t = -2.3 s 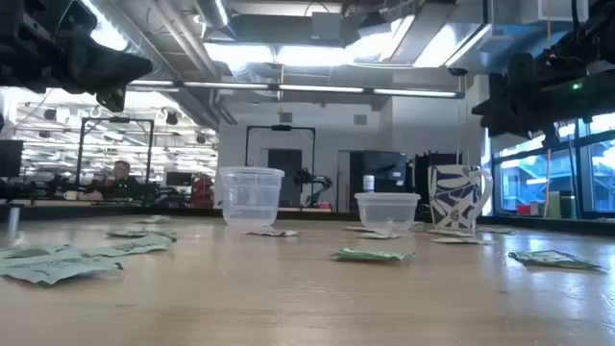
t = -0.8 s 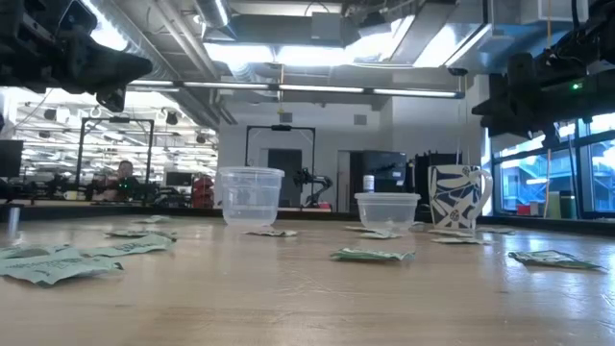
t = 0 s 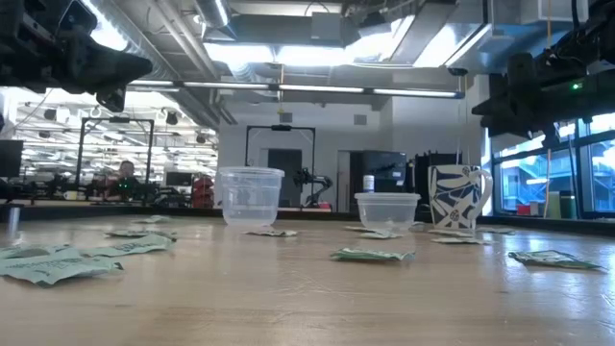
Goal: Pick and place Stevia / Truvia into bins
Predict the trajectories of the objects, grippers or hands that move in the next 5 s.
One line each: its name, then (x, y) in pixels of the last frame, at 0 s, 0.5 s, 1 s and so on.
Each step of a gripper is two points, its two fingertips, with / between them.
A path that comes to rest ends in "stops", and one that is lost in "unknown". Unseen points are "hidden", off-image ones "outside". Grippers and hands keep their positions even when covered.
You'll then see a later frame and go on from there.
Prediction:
robot's left gripper: (151, 69)/(151, 68) (151, 69)/(151, 68) (151, 69)/(151, 68) (151, 69)/(151, 68) (151, 69)/(151, 68) (152, 69)/(151, 69) (157, 74)/(157, 73) (166, 99)/(166, 99) (167, 104)/(166, 104) (167, 104)/(166, 104) (165, 95)/(163, 92)
robot's right gripper: (471, 113)/(479, 124) (471, 113)/(479, 124) (471, 111)/(479, 122) (471, 110)/(479, 122) (471, 110)/(479, 122) (471, 111)/(479, 122) (471, 111)/(479, 122) (471, 109)/(479, 120) (470, 109)/(478, 121) (470, 111)/(478, 124) (465, 102)/(469, 113)

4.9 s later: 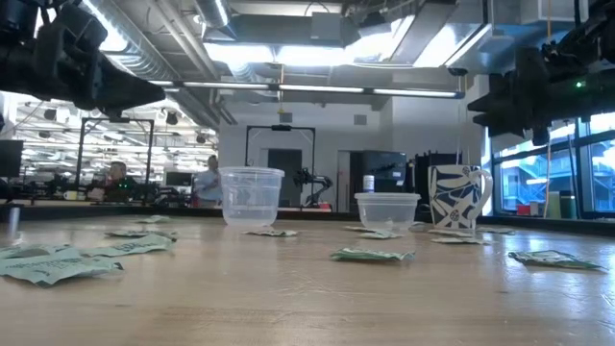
green sweetener packet: (555, 259) (555, 259) (555, 259) (555, 259) (555, 259) (555, 259) (557, 259) (558, 259) (557, 254) (554, 246) (550, 240)
robot's right gripper: (466, 108)/(471, 120) (466, 71)/(465, 83) (440, 33)/(438, 45) (426, 59)/(422, 70) (484, 138)/(471, 145) (546, 226)/(532, 223) (566, 254)/(549, 250) (576, 268)/(559, 262) (577, 269)/(566, 266) (572, 268)/(570, 267) (565, 254)/(565, 254)

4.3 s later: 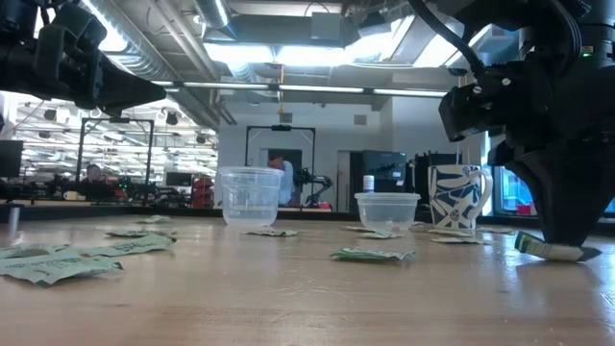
green sweetener packet: (555, 248) (552, 242) (548, 236) (544, 231) (420, 116) (369, 97) (380, 143) (391, 188) (394, 210) (392, 216) (390, 222)
robot's right gripper: (572, 268)/(571, 267) (570, 263)/(569, 262) (561, 251)/(561, 251) (551, 237)/(550, 237) (392, 97)/(392, 97) (373, 118)/(373, 118) (388, 176)/(388, 176) (395, 199)/(395, 198) (393, 199)/(395, 198) (416, 128)/(421, 131) (488, 123)/(495, 123)

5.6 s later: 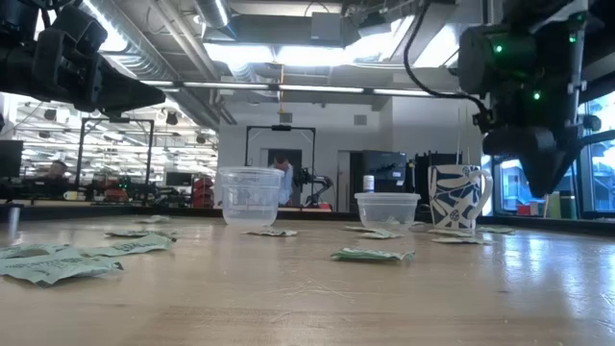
green sweetener packet: (495, 230) (495, 230) (494, 229) (493, 227) (493, 226) (462, 187) (385, 89) (322, 5) (279, 1) hidden hidden
robot's left gripper: (165, 99)/(163, 97) (165, 99)/(163, 97) (165, 99)/(163, 97) (165, 99)/(163, 97) (165, 99)/(163, 97) (162, 96)/(160, 94) (141, 63)/(133, 61) (180, 35)/(163, 32) (240, 41)/(221, 33) outside outside
robot's right gripper: (536, 200)/(545, 196) (516, 220)/(526, 216) (502, 231)/(512, 229) (505, 236)/(515, 233) (510, 236)/(511, 236) (517, 224)/(518, 223) (398, 88)/(398, 89) (337, 10)/(337, 12) outside/(294, 0) stops

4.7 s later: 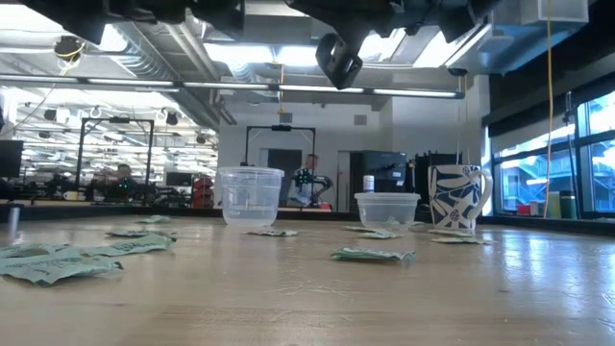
green sweetener packet: hidden hidden hidden (278, 49) (267, 103) (254, 168) (247, 211) (247, 214) stops
robot's left gripper: outside outside outside (260, 18)/(260, 18) (255, 135)/(255, 135) (249, 152)/(249, 152) (241, 157)/(242, 157) (197, 155)/(200, 155) (163, 198)/(167, 199) (158, 222)/(161, 224) (159, 224)/(159, 224)
robot's right gripper: outside outside outside (317, 29)/(308, 64) (337, 145)/(341, 155) (338, 146)/(342, 156) (339, 147)/(342, 157) (346, 155)/(349, 163) stops

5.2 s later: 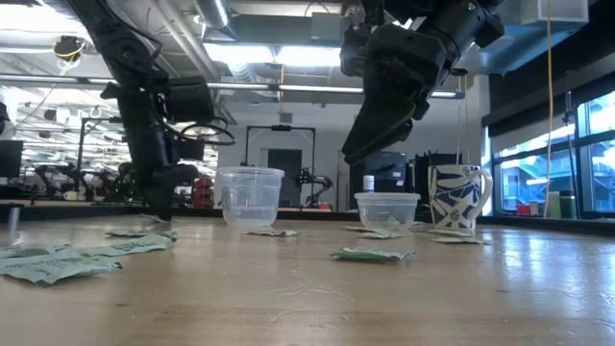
green sweetener packet: (155, 218) (174, 181) (224, 138) (247, 158) (249, 182) (250, 215) stops
robot's left gripper: (160, 223)/(160, 223) (185, 177)/(185, 177) (242, 116)/(242, 116) (256, 155)/(256, 155) (254, 150)/(254, 150) (223, 129)/(226, 130) (179, 164)/(183, 163) (174, 193)/(176, 194) (163, 210)/(166, 211) (158, 214)/(162, 215) (160, 216)/(160, 216)

